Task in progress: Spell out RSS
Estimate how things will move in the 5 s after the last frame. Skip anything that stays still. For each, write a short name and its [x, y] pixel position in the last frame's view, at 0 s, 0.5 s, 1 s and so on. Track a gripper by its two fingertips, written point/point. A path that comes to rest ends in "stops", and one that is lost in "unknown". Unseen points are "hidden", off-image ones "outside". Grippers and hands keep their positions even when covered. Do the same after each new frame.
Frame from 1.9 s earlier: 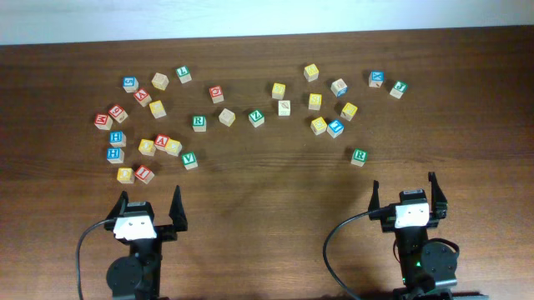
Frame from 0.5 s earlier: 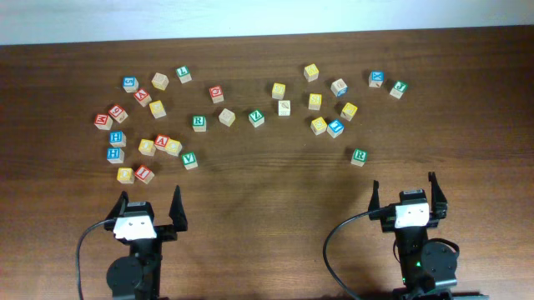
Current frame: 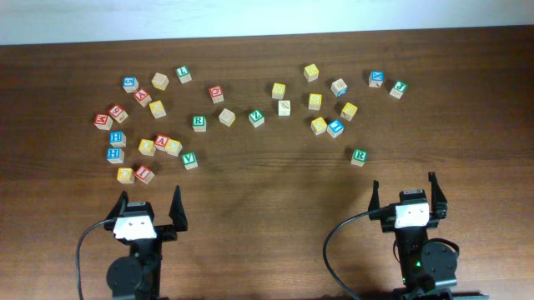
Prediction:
robot's left gripper: [126, 193]/[172, 189] [126, 193]/[172, 189] [168, 183]/[210, 201] [157, 190]/[210, 228] [177, 110]/[217, 147] [175, 138]/[221, 140] [187, 161]/[228, 155] [185, 137]/[228, 130] [168, 135]/[209, 127] [151, 124]/[195, 115] [161, 115]/[200, 106]

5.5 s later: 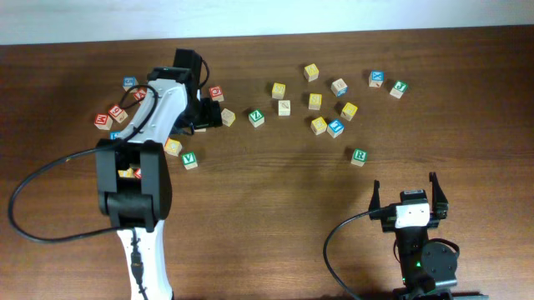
green R letter block: [199, 123] [199, 123] [199, 124] [199, 129] [200, 135] [203, 146] [207, 158] [221, 175] [238, 184] [234, 186] [233, 187]
robot's left gripper: [180, 129]/[214, 123] [185, 123]/[204, 121] [190, 123]/[202, 121] [192, 124]/[200, 123] [195, 132]/[203, 131] [199, 129]/[206, 128] [181, 137]/[190, 135] [223, 176]/[231, 175] [229, 181]/[237, 180] stops

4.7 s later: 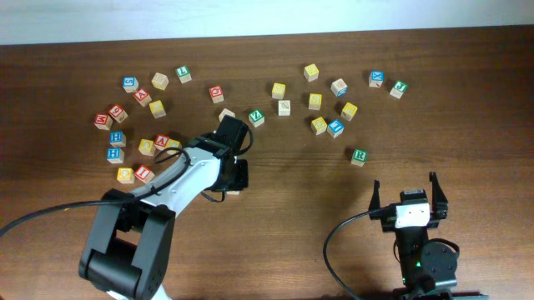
robot's left gripper: [226, 183]/[237, 182] [226, 183]/[237, 182] [222, 179]/[243, 178] [193, 121]/[227, 111] [182, 99]/[221, 87] [153, 122]/[192, 111] [141, 142]/[180, 130] [141, 132]/[180, 119] [158, 135]/[195, 121] [150, 146]/[190, 133] [91, 171]/[131, 145]

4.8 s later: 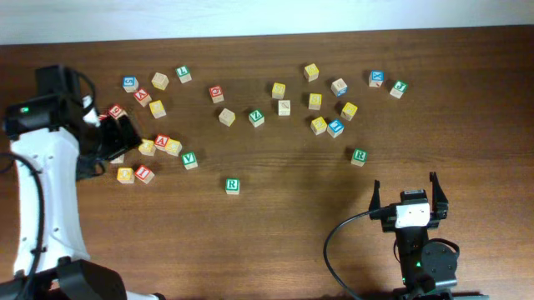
robot's right gripper: [378, 181]/[424, 176] [381, 179]/[428, 175] [323, 240]/[350, 196] [376, 229]/[434, 191] [360, 89]/[413, 56] [312, 53]/[345, 40] [298, 77]/[334, 77] [307, 85]/[332, 86] [301, 97]/[325, 96] [304, 98]/[320, 97] [306, 101]/[320, 101]

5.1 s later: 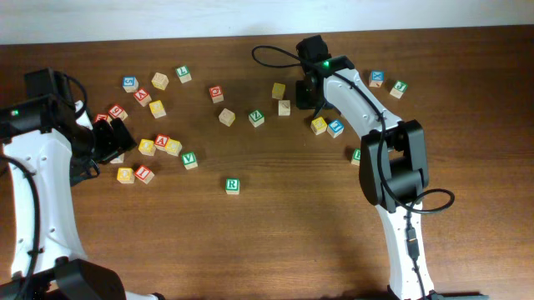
yellow S letter block: hidden hidden [312, 101] [288, 127] [258, 175] [253, 182] stops
robot's right gripper: [306, 101]/[319, 101] [308, 101]/[316, 101] [311, 95]/[319, 95] [279, 127]/[288, 126] [249, 182]/[257, 180] [248, 184]/[256, 183] [247, 187]/[257, 186] [246, 189]/[255, 188] [246, 189]/[256, 187] [245, 188]/[257, 186] [246, 139]/[261, 137]

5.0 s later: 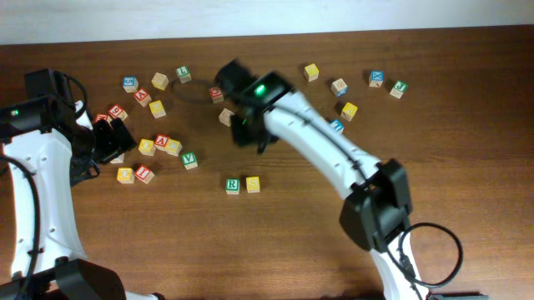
yellow S letter block: hidden [279, 91] [279, 91] hidden hidden hidden [282, 120] [291, 128] [288, 152] [279, 172] hidden
robot's right gripper: [246, 139]/[261, 137] [269, 67]/[290, 68] [268, 74]/[287, 76] [266, 88]/[282, 89] [273, 88]/[282, 89] [276, 77]/[284, 77] [285, 114]/[293, 114] [273, 105]/[279, 104] [277, 159]/[286, 158] [276, 173]/[283, 173] [285, 172]/[293, 172]

